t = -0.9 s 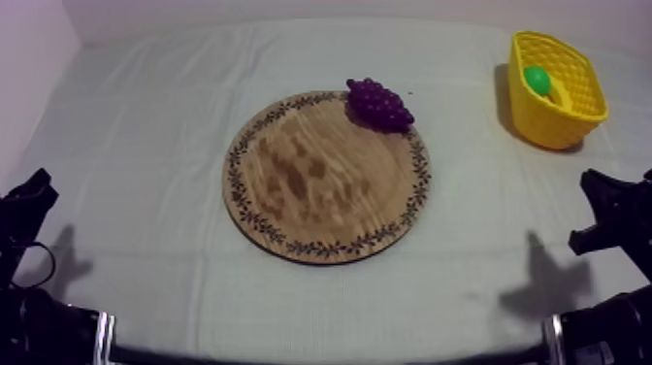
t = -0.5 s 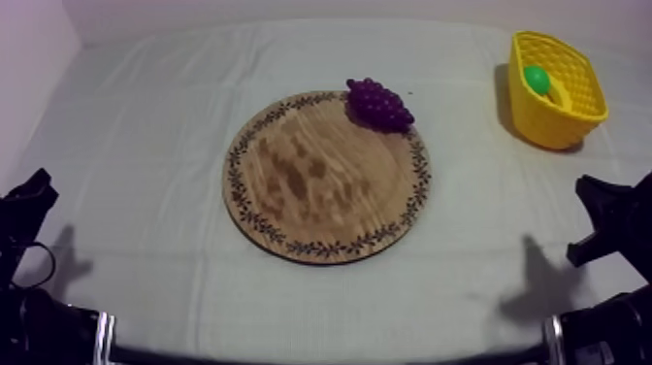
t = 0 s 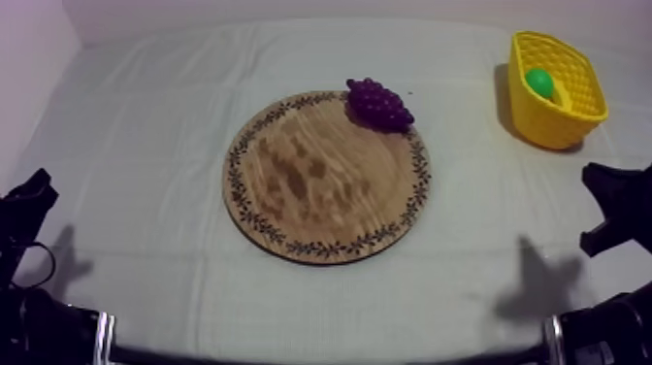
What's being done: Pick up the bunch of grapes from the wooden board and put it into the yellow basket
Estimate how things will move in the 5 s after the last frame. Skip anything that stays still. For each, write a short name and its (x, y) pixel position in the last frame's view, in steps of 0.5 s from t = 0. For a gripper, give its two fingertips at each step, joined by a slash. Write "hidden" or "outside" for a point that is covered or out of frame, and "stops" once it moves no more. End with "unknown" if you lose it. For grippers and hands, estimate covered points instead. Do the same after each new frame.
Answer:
purple bunch of grapes: (380, 106) (380, 106) (380, 106) (380, 106) (380, 106) (380, 106) (380, 106) (380, 106) (383, 106) (430, 58) (497, 12)
robot's right gripper: (593, 178)/(593, 178) (597, 90)/(597, 90) outside (419, 2)/(421, 1) (400, 47)/(405, 44) (381, 79)/(423, 50) (361, 97)/(402, 67) (358, 117)/(397, 87) (365, 120)/(393, 97) (396, 94)/(425, 74) outside

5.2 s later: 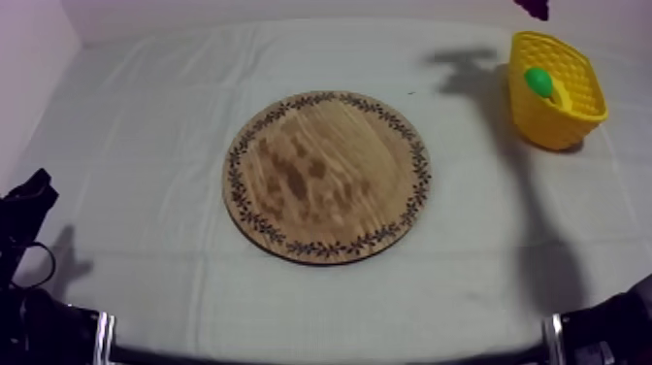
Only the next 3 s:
purple bunch of grapes: (529, 2) (546, 30) hidden hidden hidden hidden hidden
robot's right gripper: outside (532, 32)/(565, 32) (527, 53)/(574, 53) (566, 28)/(595, 31) (598, 54)/(603, 54) (589, 161)/(590, 161) (583, 190)/(583, 190)

